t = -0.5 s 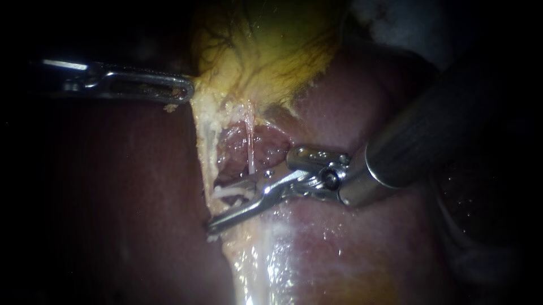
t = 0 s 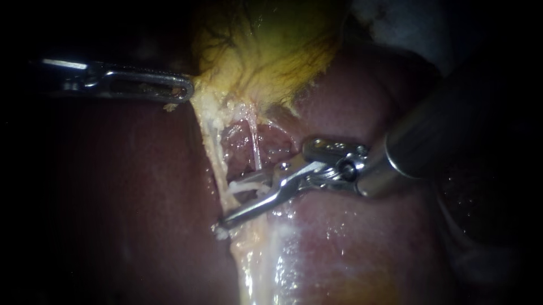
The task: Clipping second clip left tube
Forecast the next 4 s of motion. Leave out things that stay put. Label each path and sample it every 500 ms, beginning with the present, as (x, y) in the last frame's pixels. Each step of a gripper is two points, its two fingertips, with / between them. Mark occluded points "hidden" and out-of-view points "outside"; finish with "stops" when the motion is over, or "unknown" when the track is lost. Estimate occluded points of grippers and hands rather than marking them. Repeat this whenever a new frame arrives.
white surgical clip: (248, 198) (255, 196) (263, 193) (255, 195) (242, 199) (236, 208) (232, 213) (229, 217) (227, 218)
right gripper: (219, 226)/(229, 184) (229, 223)/(235, 182) (239, 219)/(241, 180) (227, 221)/(234, 181) (217, 225)/(215, 186) (214, 235)/(206, 199) (212, 241)/(199, 205) (208, 241)/(194, 211) (204, 235)/(195, 217)

